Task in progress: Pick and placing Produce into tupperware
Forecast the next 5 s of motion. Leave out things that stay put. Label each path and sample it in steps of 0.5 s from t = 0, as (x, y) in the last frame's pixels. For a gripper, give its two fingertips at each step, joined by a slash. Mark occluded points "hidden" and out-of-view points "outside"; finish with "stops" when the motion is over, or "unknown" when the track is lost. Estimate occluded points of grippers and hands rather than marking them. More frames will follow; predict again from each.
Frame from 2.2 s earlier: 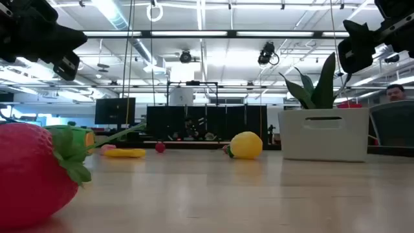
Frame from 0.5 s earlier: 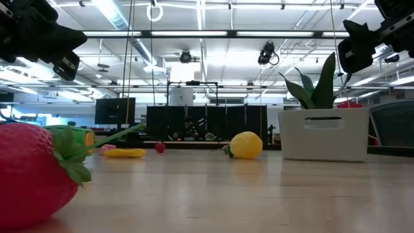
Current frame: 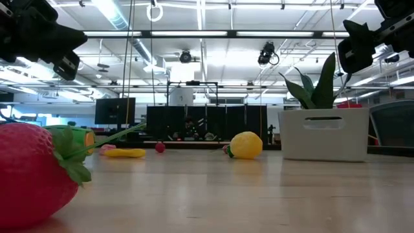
green toy fruit with orange end: (67, 144) (67, 144) (67, 144) (67, 144) (67, 144) (67, 144) (68, 143) (69, 143) (70, 142) (74, 143) (76, 143)
robot's left gripper: (86, 39)/(84, 37) (88, 29)/(86, 26) (94, 22)/(92, 20) (88, 13)/outside (78, 11)/outside (79, 26)/(68, 8) (65, 53)/(49, 35) (62, 102)/(43, 90) (66, 135)/(44, 130) (61, 135)/(37, 126) (69, 135)/(43, 125)
robot's right gripper: outside/(345, 22) outside/(345, 21) outside outside outside outside (228, 8)/(238, 31) (223, 35)/(236, 54) stops

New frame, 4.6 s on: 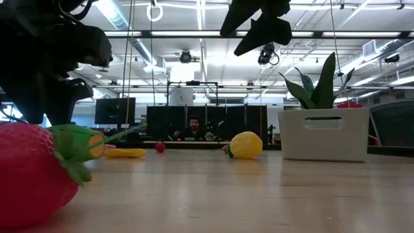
green toy fruit with orange end: (75, 144) (76, 142) (85, 144) (137, 98) (189, 53) (234, 29) (304, 64) (316, 96) (313, 121) hidden hidden
robot's left gripper: (63, 135)/(38, 125) (70, 141)/(42, 134) (77, 163)/(50, 162) (93, 153)/(75, 149) (186, 78)/(180, 68) (232, 45)/(231, 34) (307, 75)/(312, 65) (304, 122)/(312, 117) (306, 122)/(312, 117) (276, 104)/(280, 98) (194, 94)/(191, 83)
robot's right gripper: (223, 34)/(236, 54) (223, 34)/(236, 54) (223, 34)/(236, 53) (222, 37)/(237, 55) (244, 62)/(260, 63) (287, 45)/(307, 47) (290, 44)/(309, 45) (297, 53)/(315, 51) (299, 56)/(317, 55) (318, 58)/(335, 58) (357, 33)/(374, 46)

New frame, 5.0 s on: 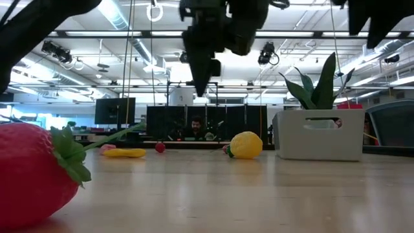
small red toy strawberry: hidden hidden hidden hidden hidden hidden hidden hidden (312, 87) (307, 95) hidden
robot's left gripper: (194, 94)/(191, 83) (166, 55)/(158, 51) (120, 37)/(120, 34) (84, 98)/(86, 98) (124, 75)/(128, 68) (133, 64)/(137, 57) stops
robot's right gripper: (357, 33)/(374, 46) outside outside outside outside outside outside (350, 102)/(352, 104) (297, 65)/(300, 66) (303, 98)/(307, 98) (291, 117)/(295, 117)

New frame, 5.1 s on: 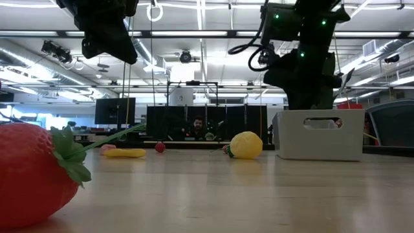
white plastic bin: (318, 135) (318, 135) (318, 135) (318, 135) (318, 135) (318, 135) (318, 135) (318, 135) (318, 135) (334, 131) (348, 135)
robot's right gripper: (293, 121)/(297, 121) (292, 123)/(297, 122) (288, 122)/(297, 121) (263, 79)/(270, 83) (248, 65)/(260, 78) (236, 118)/(249, 122) (243, 122)/(257, 126) (243, 121)/(259, 125) (236, 120)/(252, 126) (247, 150)/(260, 150) (242, 145)/(255, 145)

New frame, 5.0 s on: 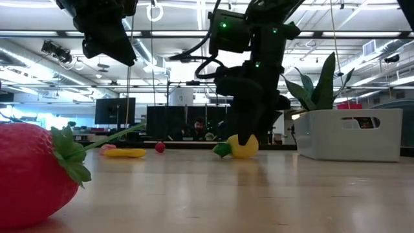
yellow toy pineapple: (237, 146) (235, 146) (231, 146) (231, 146) (231, 146) (231, 146) (231, 142) (245, 128) (287, 125) (330, 122) hidden
robot's right gripper: (242, 145)/(255, 145) (242, 147)/(252, 146) (259, 150)/(262, 146) (235, 136)/(236, 133) (230, 140)/(231, 137) (231, 159)/(232, 153) (229, 150)/(231, 148) (238, 113)/(241, 114) (306, 69)/(311, 71) (335, 129)/(340, 126) (328, 132)/(331, 130)

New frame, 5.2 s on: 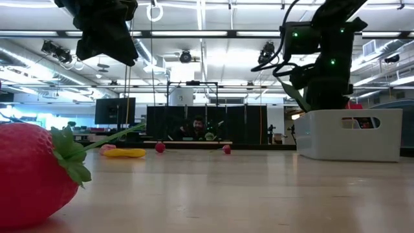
small red toy strawberry: hidden hidden hidden hidden hidden hidden hidden (128, 94) (235, 42) (313, 66) (343, 104)
robot's left gripper: (133, 65)/(137, 59) (128, 82)/(133, 78) (88, 98)/(91, 97) (65, 123)/(67, 125) (65, 125)/(67, 127) (60, 135)/(61, 139) (65, 139)/(65, 140) (129, 98)/(129, 98) (232, 22)/(232, 22) (311, 49)/(311, 49) (340, 100)/(341, 100)
robot's right gripper: (328, 132)/(331, 129) (329, 107)/(333, 110) (301, 39)/(303, 52) (284, 9)/(285, 28) (283, 6)/(284, 26) (283, 5)/(284, 26) (283, 5)/(284, 25) outside/(284, 17) outside/(303, 2) outside/(303, 7) (297, 5)/(303, 13)

